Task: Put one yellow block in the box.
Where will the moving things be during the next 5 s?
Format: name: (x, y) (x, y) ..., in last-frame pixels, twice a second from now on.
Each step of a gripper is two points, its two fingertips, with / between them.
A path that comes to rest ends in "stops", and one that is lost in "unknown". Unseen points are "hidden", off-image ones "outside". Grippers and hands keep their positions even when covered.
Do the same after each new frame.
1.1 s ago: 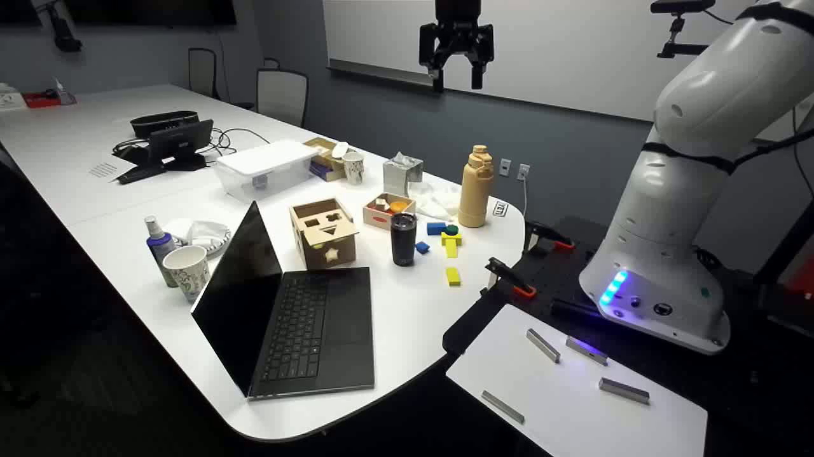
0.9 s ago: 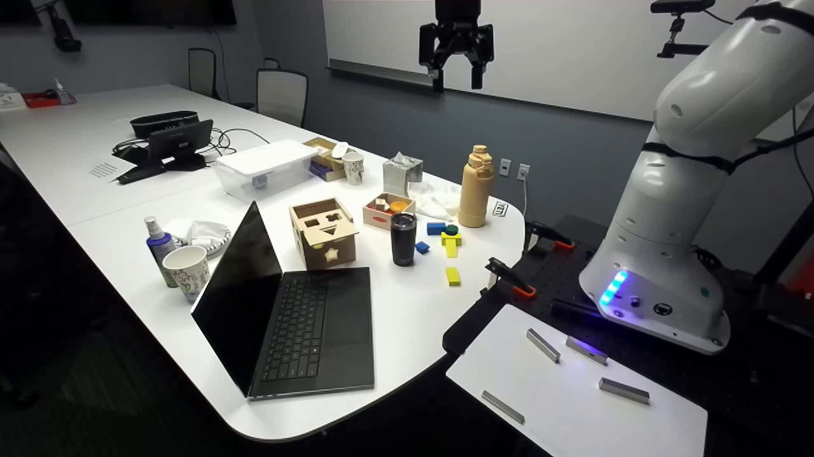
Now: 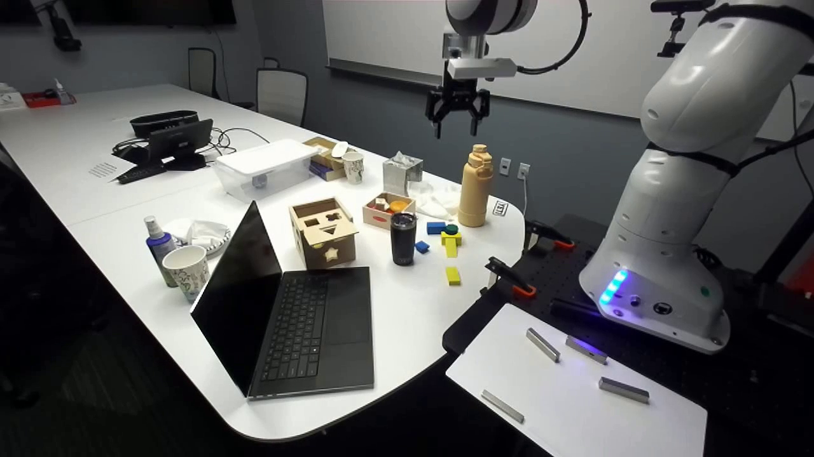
yellow block: (452, 249) (452, 249) (452, 249) (452, 249) (452, 249) (452, 249) (452, 249) (445, 239) (420, 203) (409, 195) (399, 188)
gripper: (471, 135)/(438, 137) (482, 190)/(451, 191) (486, 228)/(454, 228) (476, 240)/(446, 240) (468, 237)/(440, 238) (471, 244)/(442, 245) (463, 249)/(447, 249) (453, 242)/(442, 243) (425, 203)/(414, 203) (403, 179)/(393, 178) (396, 181)/(386, 181)

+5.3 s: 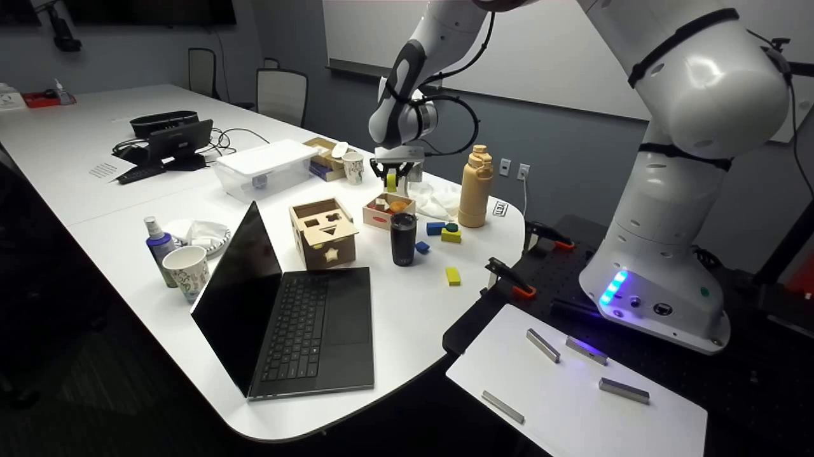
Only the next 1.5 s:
yellow block: (392, 183) (385, 200) stops
gripper: (396, 184)/(387, 184) (399, 180)/(378, 181) (393, 165)/(367, 166) (400, 133)/(370, 136)

